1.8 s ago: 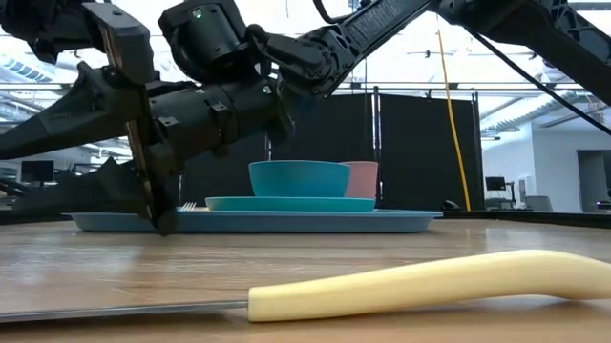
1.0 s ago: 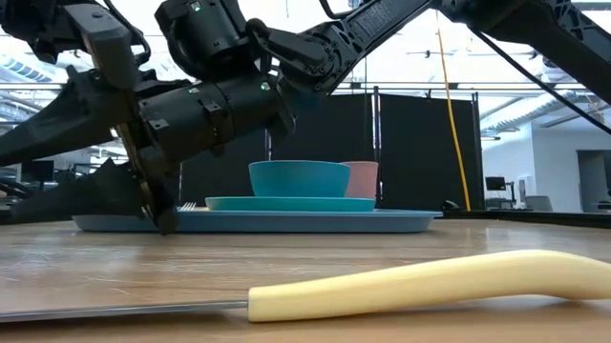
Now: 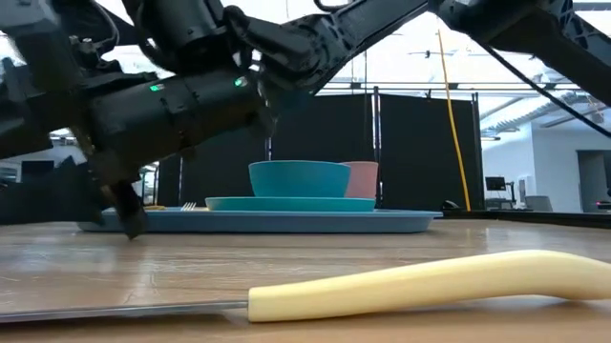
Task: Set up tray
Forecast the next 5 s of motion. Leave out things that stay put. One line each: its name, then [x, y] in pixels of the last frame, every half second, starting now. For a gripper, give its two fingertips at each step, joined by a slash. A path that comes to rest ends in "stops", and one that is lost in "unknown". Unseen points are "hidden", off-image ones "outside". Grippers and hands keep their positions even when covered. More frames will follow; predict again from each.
orange-handled spoon: hidden hidden hidden hidden hidden hidden hidden hidden hidden [23, 146] [60, 167]
robot's left gripper: [141, 39]/[142, 37] [139, 40]/[139, 38] [139, 40]/[139, 38] [139, 44]/[139, 42] [139, 44]/[139, 42] [139, 45]/[139, 43] [139, 47]/[139, 44] [138, 50]/[138, 48] [132, 46]/[132, 43] [104, 20]/[103, 17] [102, 20]/[100, 17]
robot's right gripper: outside outside outside outside outside outside outside outside outside [45, 131]/[45, 131] [175, 81]/[175, 81]

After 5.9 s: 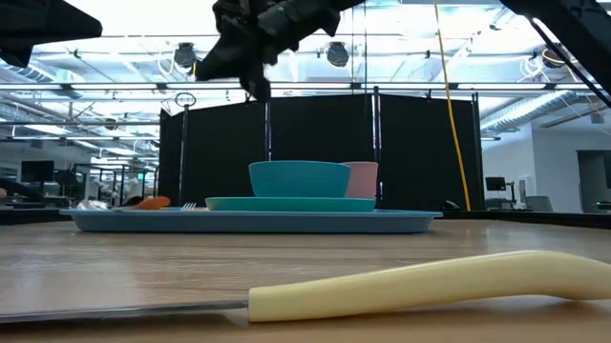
orange-handled spoon: [126, 205] [149, 203] [149, 203] [149, 203] [149, 203] [149, 203] [149, 203] [149, 203] [144, 203] [141, 198] [143, 188]
blue bowl: [300, 181] [298, 182] [297, 177] [310, 180] stops
robot's left gripper: [99, 29]/[97, 26] [100, 31]/[99, 28] [100, 32]/[99, 29] [107, 49]/[106, 46] [111, 34]/[111, 32] [110, 37]/[110, 34] [110, 40]/[109, 38] [109, 41]/[109, 39] [109, 41]/[109, 39] [109, 41]/[109, 39] [124, 56]/[124, 54]
robot's right gripper: [199, 75]/[199, 77] [210, 120]/[217, 158] [193, 120]/[201, 160] [189, 76]/[194, 113] [179, 88]/[186, 119] [151, 173]/[167, 178] [173, 199]/[177, 181] [173, 202]/[174, 187] [173, 198]/[173, 190] [176, 195]/[176, 194] [187, 169]/[187, 169]

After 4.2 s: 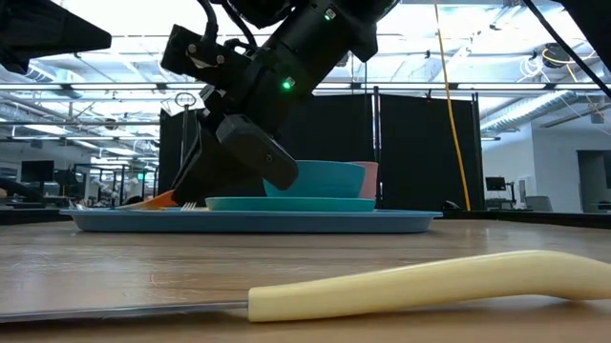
orange-handled spoon: [141, 203] [141, 194] [145, 184] [161, 152] [199, 107] [217, 68] [215, 67] [214, 67] [218, 63] [212, 57] [189, 33]
robot's left gripper: [109, 41]/[109, 39] [111, 42]/[111, 40] [132, 68]/[131, 66] [141, 26]/[141, 22] [101, 8]/[100, 3] [127, 31]/[128, 26] [156, 109]/[162, 96] [167, 132]/[182, 106] [169, 82]/[179, 61] [159, 61]/[167, 40] [145, 39]/[149, 25]
robot's right gripper: [174, 197]/[174, 193] [184, 185]/[184, 185] [194, 159]/[194, 159] [205, 127]/[205, 127] [238, 84]/[238, 84] [256, 43]/[256, 43] [257, 44]/[257, 44] [255, 43]/[255, 43] [254, 41]/[254, 41] [250, 38]/[250, 38] [235, 22]/[235, 22]

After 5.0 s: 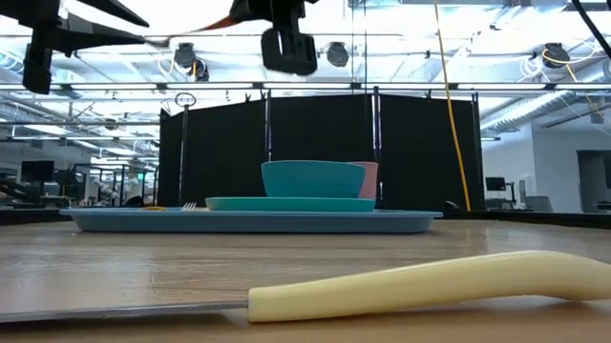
orange-handled spoon: [189, 33] [185, 34] [176, 28] [164, 19] [160, 17] [160, 15] [160, 14] [162, 29] [174, 50] [204, 44] [232, 40]
robot's left gripper: [145, 39]/[149, 25] [147, 28]/[151, 14] [157, 28]/[161, 14] [160, 29]/[164, 16] [162, 30]/[166, 17] [176, 13]/[176, 12] outside [169, 15]/[169, 14] [186, 45]/[186, 44] [220, 34]/[220, 33] [248, 40]/[247, 38]
robot's right gripper: [235, 22]/[235, 22] [232, 22]/[232, 22] [223, 14]/[223, 14] [218, 14]/[218, 14] [209, 7]/[209, 7] [210, 34]/[210, 31] [249, 81]/[250, 63] outside outside outside outside

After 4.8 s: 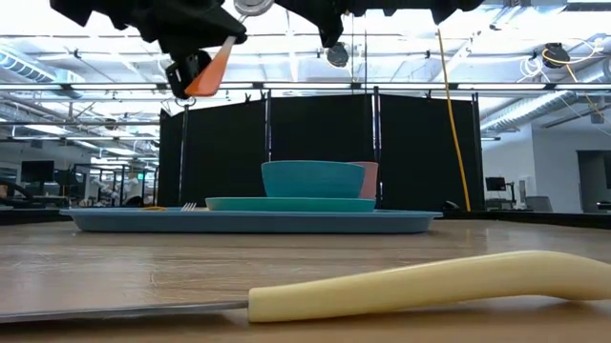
orange-handled spoon: [227, 42] [239, 38] [243, 40] [243, 46] [243, 54] [239, 52] [238, 46] [236, 48] [229, 55] [203, 66] [186, 106]
robot's left gripper: [241, 36]/[241, 35] [254, 37]/[254, 36] [256, 34]/[256, 33] [256, 39]/[256, 38] [251, 52]/[251, 49] [251, 57]/[251, 51] [258, 63]/[259, 53] [248, 80]/[250, 70] [244, 79]/[244, 78] [218, 84]/[218, 83] [194, 124]/[195, 123]
robot's right gripper: outside outside outside/[260, 15] [259, 6]/[259, 7] [260, 13]/[260, 13] [256, 4]/[256, 4] outside outside [260, 13]/[260, 13] [262, 25]/[265, 42] [278, 44]/[281, 63]

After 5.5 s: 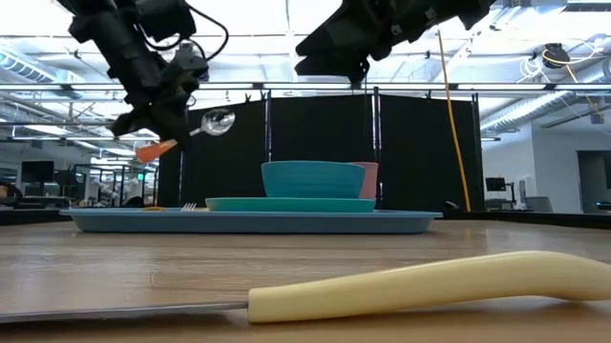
orange-handled spoon: [186, 136] [178, 173] [178, 186] [178, 198] [178, 200] [178, 200] [174, 204] [178, 204] [179, 205] stops
robot's left gripper: [190, 151]/[190, 150] [184, 185]/[184, 185] [179, 192]/[179, 192] [184, 208]/[184, 208] [180, 216]/[181, 215] [180, 215]/[181, 214] [180, 215]/[181, 215] [185, 216]/[186, 215] [188, 217]/[189, 216] [185, 220]/[186, 219] [181, 224]/[187, 219]

